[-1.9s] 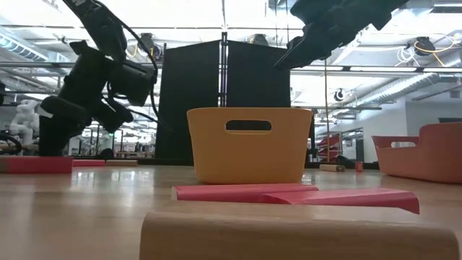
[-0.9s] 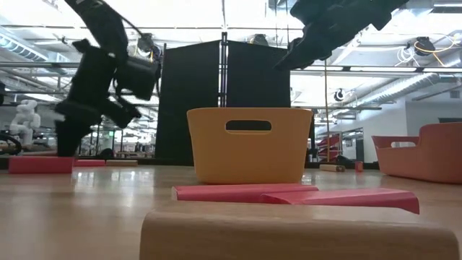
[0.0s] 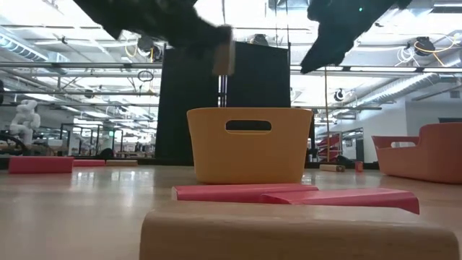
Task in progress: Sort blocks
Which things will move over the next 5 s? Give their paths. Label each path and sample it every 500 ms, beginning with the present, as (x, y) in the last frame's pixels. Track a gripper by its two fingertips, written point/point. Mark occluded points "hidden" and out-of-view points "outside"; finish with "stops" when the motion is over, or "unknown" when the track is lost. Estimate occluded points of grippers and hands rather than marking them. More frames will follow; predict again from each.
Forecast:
plain wooden block: (224, 57) (320, 6) hidden hidden hidden hidden hidden hidden hidden hidden hidden
yellow-orange plastic basket: (249, 145) (249, 145) (249, 145) (249, 145) (249, 145) (249, 145) (249, 145) (217, 147) (211, 147) stops
robot's left gripper: (236, 40)/(234, 38) outside outside outside outside outside (423, 77)/(431, 82) (243, 109)/(236, 117) (208, 3)/outside (153, 115)/(152, 118) (153, 166)/(153, 166)
robot's right gripper: (301, 66)/(301, 72) (306, 54)/(309, 59) (306, 54)/(309, 59) (306, 54)/(309, 59) (306, 54)/(308, 59) (306, 54)/(309, 59) (307, 55)/(308, 59) (314, 61)/(315, 65) (316, 59)/(315, 64) (325, 85)/(322, 90) (320, 81)/(317, 87)

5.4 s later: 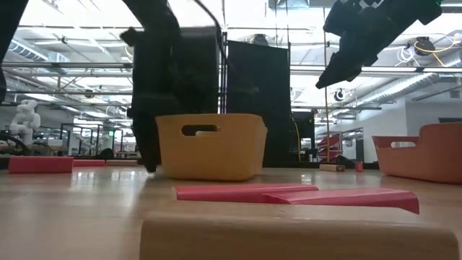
yellow-orange plastic basket: (211, 147) (227, 147) stops
robot's left gripper: (152, 172)/(152, 172) (175, 151)/(175, 151) (95, 67)/(95, 67) outside outside outside outside outside outside outside outside
robot's right gripper: (319, 81)/(316, 87) (319, 80)/(316, 86) (321, 83)/(319, 89) (316, 95)/(312, 99) (317, 107)/(313, 112) (307, 98)/(304, 103) stops

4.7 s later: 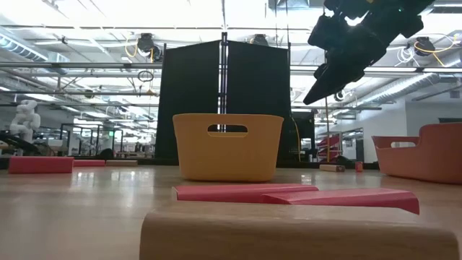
plain wooden block: hidden hidden hidden hidden (87, 63) (272, 2) hidden hidden hidden hidden hidden
robot's left gripper: outside outside outside outside (105, 64)/(95, 66) outside outside outside outside outside outside
robot's right gripper: (308, 98)/(304, 103) (308, 98)/(304, 103) (308, 99)/(304, 103) (307, 98)/(303, 103) (307, 98)/(303, 102) (338, 105)/(334, 110) (361, 80)/(360, 85) (363, 70)/(363, 77) stops

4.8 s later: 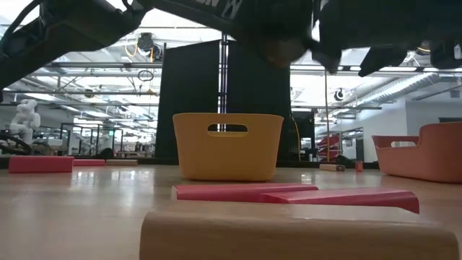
plain wooden block: (332, 168) (332, 168) (332, 168) (332, 168) (332, 168) (332, 168) (330, 166) (328, 167) (312, 158) (265, 87) (236, 29)
robot's left gripper: outside outside (301, 71)/(302, 68) (261, 83)/(265, 79) (240, 86)/(244, 84) (236, 63)/(241, 60) (241, 58)/(245, 56) (242, 60)/(244, 58) (227, 81)/(228, 76) (220, 66)/(219, 53) (225, 44)/(222, 30)
robot's right gripper: (361, 69)/(360, 76) (363, 71)/(362, 77) (361, 75)/(362, 79) (344, 103)/(350, 104) (335, 144)/(343, 143) (329, 162)/(338, 162) (324, 166)/(334, 166) (327, 170)/(337, 169) (328, 169)/(333, 168) (255, 87)/(259, 92) (239, 20)/(240, 27)

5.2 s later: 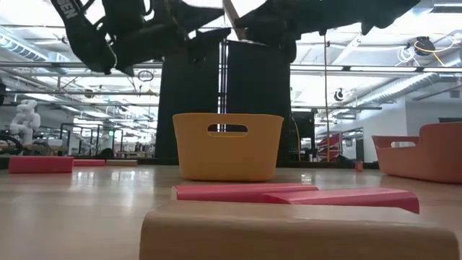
robot's left gripper: (232, 29)/(226, 11) (245, 24)/(241, 1) (245, 21)/(243, 8) (244, 20)/(244, 15) outside outside outside outside outside outside (214, 17)/(200, 21)
robot's right gripper: (236, 25)/(238, 32) (236, 26)/(238, 33) (236, 25)/(238, 33) (248, 25)/(250, 36) (302, 32)/(303, 45) (312, 31)/(314, 48) (314, 28)/(315, 46) (311, 31)/(313, 48) (309, 36)/(311, 51) (316, 26)/(316, 44) (324, 19)/(321, 38)

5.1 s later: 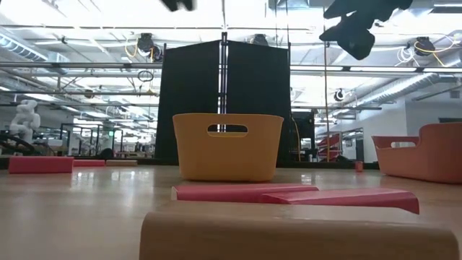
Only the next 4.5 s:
plain wooden block: (121, 163) (121, 163) (121, 163) (121, 163) (122, 163) (123, 163) (149, 128) (179, 55) hidden hidden
robot's left gripper: (191, 15)/(178, 18) (125, 98)/(121, 101) (131, 131)/(125, 136) (124, 155)/(117, 160) (120, 164)/(114, 167) (117, 166)/(113, 168) (142, 147)/(141, 144) (174, 72)/(168, 63) outside outside
robot's right gripper: (324, 19)/(321, 38) (314, 48)/(310, 65) (306, 74)/(303, 89) (304, 71)/(298, 84) (304, 71)/(298, 84) (305, 73)/(300, 86) (305, 73)/(300, 86) (307, 74)/(303, 89) (339, 71)/(335, 85) (345, 44)/(341, 60)

